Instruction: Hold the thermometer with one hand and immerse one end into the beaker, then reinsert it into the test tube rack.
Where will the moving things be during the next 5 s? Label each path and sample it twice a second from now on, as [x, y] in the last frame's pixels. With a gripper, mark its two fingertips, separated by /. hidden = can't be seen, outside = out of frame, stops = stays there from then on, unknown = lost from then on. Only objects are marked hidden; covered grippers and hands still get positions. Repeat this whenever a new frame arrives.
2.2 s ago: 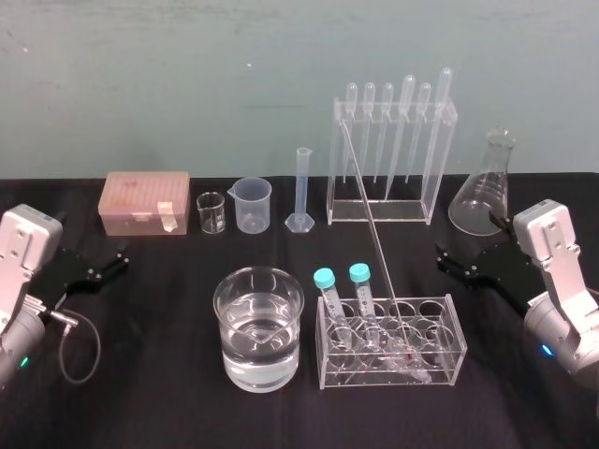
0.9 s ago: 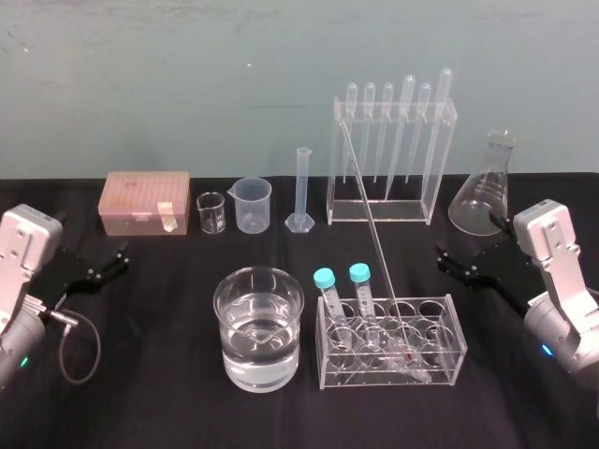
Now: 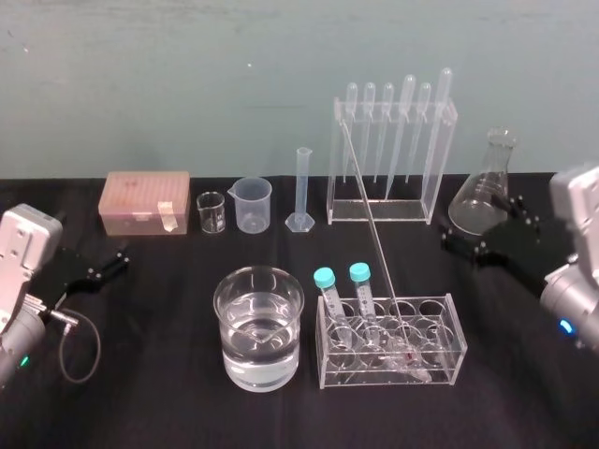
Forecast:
glass thermometer: [375, 239] [375, 239] [375, 239] [375, 239] [375, 239] [375, 239] [373, 238] [377, 225] [389, 207] [374, 185] [324, 156]
robot's right gripper: [432, 217]/[482, 193] [381, 169]/[420, 155] [322, 188]/[361, 170] [311, 193]/[351, 171] [312, 191]/[348, 172] [322, 186]/[339, 177] [332, 183]/[335, 181] [335, 161]/[338, 160] [361, 147]/[364, 145] [377, 109]/[380, 107] outside

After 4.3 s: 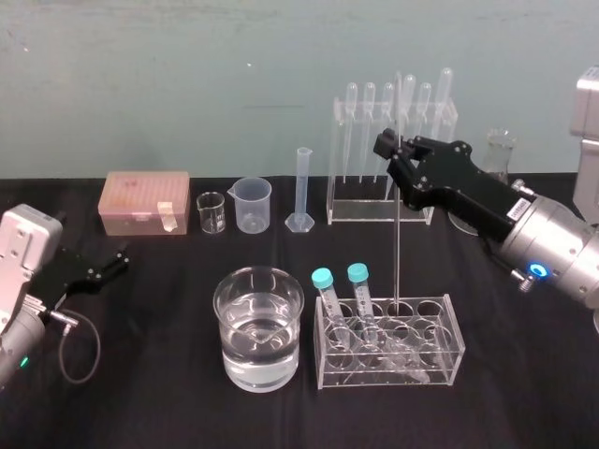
glass thermometer: [397, 198] [347, 170] [297, 141] [264, 146] [256, 201] [250, 246] [249, 248] stops
robot's right gripper: [369, 138]/[372, 136] [394, 32]/[397, 30] outside [211, 77]/[213, 74] [212, 174]/[213, 170] [208, 195]/[210, 191] [208, 197]/[209, 193] [208, 199]/[210, 195] stops

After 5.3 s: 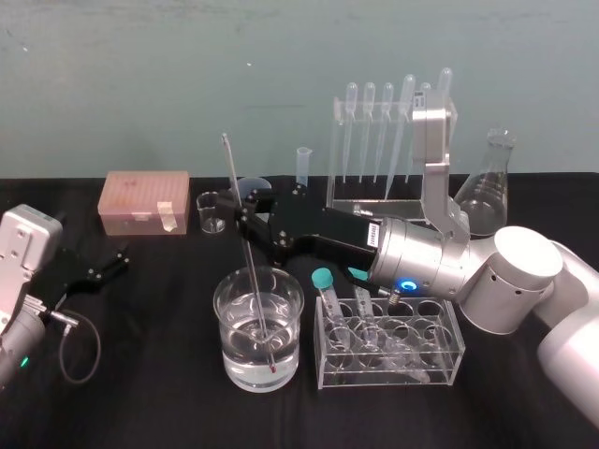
glass thermometer: [249, 253] [249, 251] [249, 250] [249, 250] [248, 251] [248, 251] [247, 250] [248, 248] [263, 232] [335, 189] [407, 146]
robot's right gripper: [207, 204]/[208, 201] [208, 202]/[210, 198] [207, 200]/[209, 197] [207, 201]/[208, 198] [207, 202]/[208, 199] [205, 203]/[207, 199] [205, 202]/[207, 198] [206, 202]/[207, 198] [209, 167]/[210, 163] outside [405, 7]/[408, 5]

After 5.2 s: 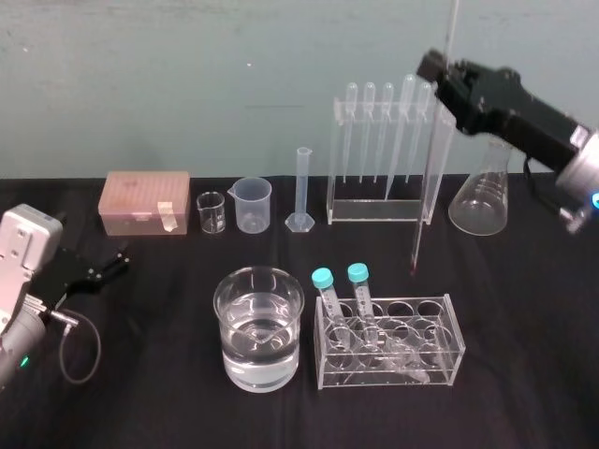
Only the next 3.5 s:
glass thermometer: [435, 129] [420, 171] [403, 200] [397, 224] [395, 235] [395, 237] [388, 239] [376, 241]
robot's right gripper: [413, 57]/[416, 55] [397, 115]/[400, 113] [377, 142]/[380, 140] [368, 171]/[370, 169] [366, 178]/[368, 176] [361, 179]/[369, 172] [350, 185]/[375, 164] [366, 162]/[403, 139]

